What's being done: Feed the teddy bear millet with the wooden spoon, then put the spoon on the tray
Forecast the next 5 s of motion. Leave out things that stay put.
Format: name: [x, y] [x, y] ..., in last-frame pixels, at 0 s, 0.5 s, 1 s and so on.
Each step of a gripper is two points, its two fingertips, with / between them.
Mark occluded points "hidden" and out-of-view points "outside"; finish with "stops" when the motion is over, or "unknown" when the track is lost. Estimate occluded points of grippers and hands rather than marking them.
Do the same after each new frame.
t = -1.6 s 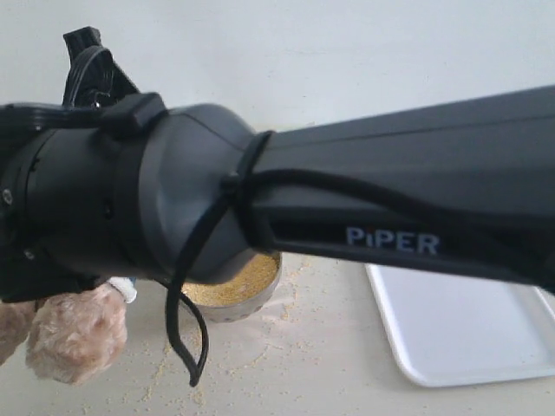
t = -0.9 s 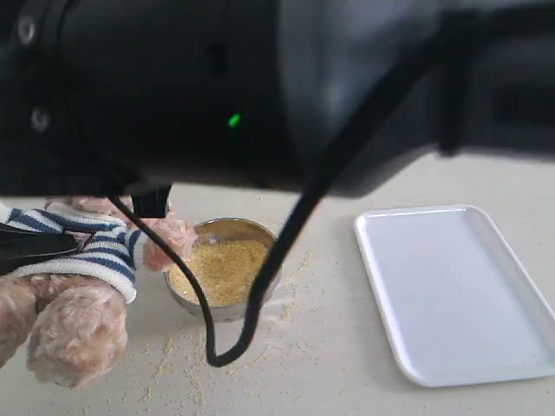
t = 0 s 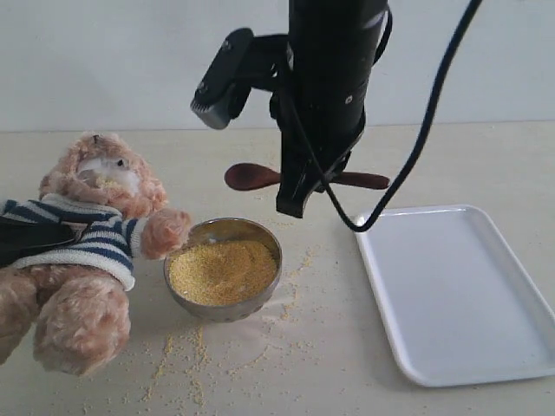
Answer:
wooden spoon: [304, 179] [284, 209] [265, 240] [255, 252] [249, 259] [253, 253] [269, 249] [278, 248] [279, 212] [240, 173] [162, 182]
teddy bear in striped sweater: [76, 251] [75, 244] [73, 237] [73, 236] [73, 236] [73, 236] [73, 237] [73, 240] [75, 261] [78, 282] [78, 286]
robot's left gripper: [78, 260]/[81, 234] [74, 250]/[77, 223] [73, 246]/[75, 220] [73, 246]/[75, 219] [73, 246]/[75, 219] [73, 246]/[75, 220] [73, 245]/[75, 220] [74, 247]/[76, 221] [76, 281]/[81, 253] [77, 303]/[83, 274] [77, 302]/[83, 274]
robot's right gripper: [313, 190]/[317, 180] [301, 241]/[303, 230] [272, 248]/[271, 237] [269, 257]/[269, 246] [260, 266]/[261, 256] [265, 266]/[267, 255] [285, 255]/[287, 244] [289, 257]/[291, 246] [288, 226]/[291, 214] [258, 186]/[263, 175] [166, 196]/[173, 186]

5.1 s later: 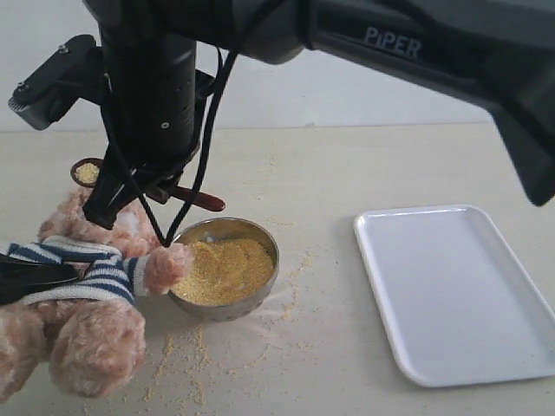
wooden spoon: [146, 186] [159, 185] [163, 187] hidden hidden hidden hidden [130, 153] [133, 154] [137, 159] [201, 140]
teddy bear in striped sweater: [78, 286] [77, 277] [76, 272] stops
robot's left gripper: [77, 302]/[83, 274] [78, 295]/[82, 266] [80, 288]/[83, 259] [80, 287]/[83, 258] [79, 282]/[82, 255] stops
robot's right gripper: [159, 199]/[167, 189] [169, 179]/[171, 167] [175, 188]/[175, 176] [171, 181]/[171, 168] [171, 180]/[171, 167] [175, 161]/[174, 148] [152, 179]/[150, 166] [130, 160]/[128, 146] [142, 150]/[138, 136] [140, 147]/[137, 133] [149, 141]/[149, 126]

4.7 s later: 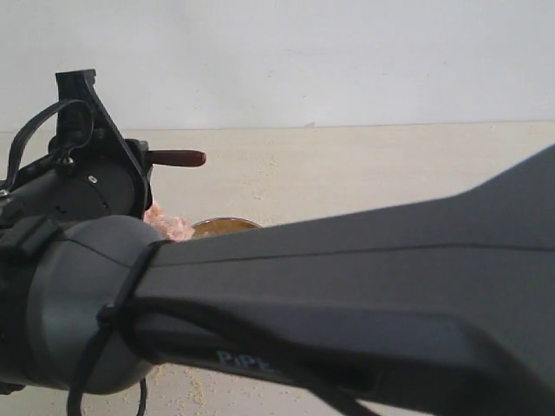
wooden spoon: [136, 159] [245, 128] [353, 97] [443, 86] [458, 154] [473, 222] [462, 235] [451, 248] [443, 265] [436, 271] [433, 272]
robot's right gripper: [145, 159]/[143, 145] [180, 105]/[184, 89] [326, 33]/[337, 23] [477, 127]/[489, 117] [528, 190]/[542, 185] [475, 234]/[486, 230] [459, 261]/[470, 258] [449, 262]/[459, 259] [442, 271]/[452, 268] [436, 288]/[446, 285] [432, 287]/[446, 283]

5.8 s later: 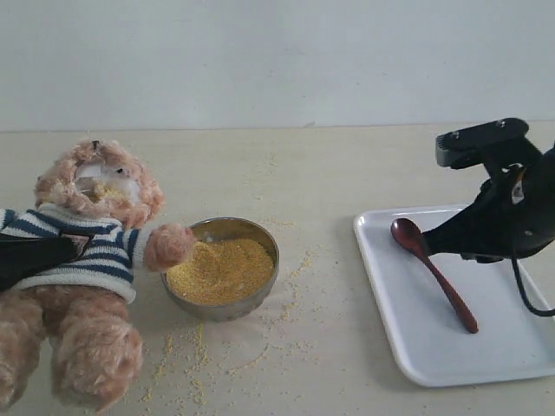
teddy bear in striped sweater: [73, 269] [55, 246] [48, 265] [46, 282] [50, 292] stops
robot's left gripper: [76, 268]/[82, 247] [50, 250]/[56, 229] [24, 260]/[37, 242] [33, 294]/[47, 276] [26, 306]/[60, 267] outside outside outside stops
robot's right gripper: [462, 252]/[479, 248] [524, 213]/[526, 212] [528, 234]/[530, 234] [528, 233]/[530, 233] [528, 233]/[530, 233] [525, 233]/[527, 233] [521, 235]/[523, 235] [514, 258]/[516, 258] [513, 256]/[515, 256] [553, 183]/outside outside

